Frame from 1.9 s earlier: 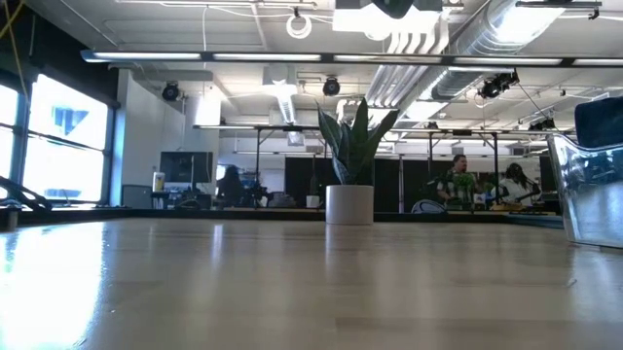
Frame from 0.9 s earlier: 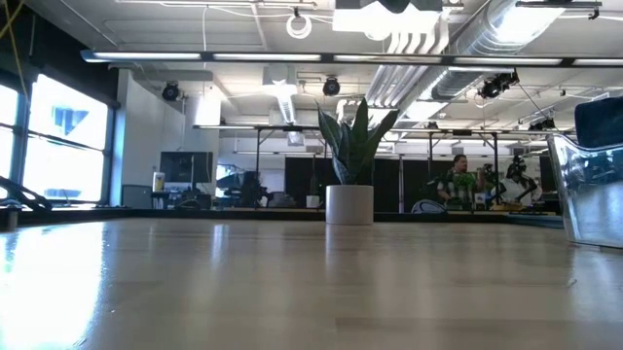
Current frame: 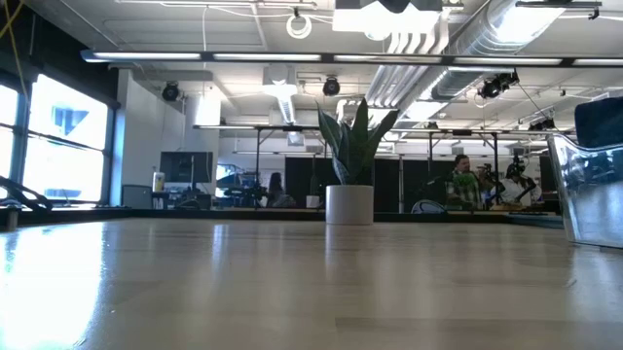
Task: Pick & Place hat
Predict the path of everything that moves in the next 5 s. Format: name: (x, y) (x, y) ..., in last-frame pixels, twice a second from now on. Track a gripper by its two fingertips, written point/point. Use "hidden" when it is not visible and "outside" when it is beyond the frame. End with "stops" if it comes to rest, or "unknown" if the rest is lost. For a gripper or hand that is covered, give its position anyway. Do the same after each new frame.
robot's left gripper: outside outside outside outside outside outside outside outside (231, 3)/(231, 3) (173, 9)/(173, 9) (147, 6)/(147, 6)
robot's right gripper: outside outside outside outside outside outside outside outside outside (493, 40)/(493, 40) (497, 81)/(497, 81)

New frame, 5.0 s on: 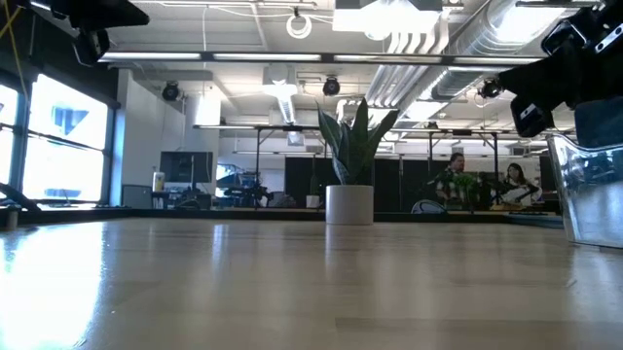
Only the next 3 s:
robot's left gripper: (147, 6)/(147, 6) (130, 13)/(130, 13) (130, 35)/(130, 35) (134, 52)/(134, 52) (126, 56)/(126, 56) stops

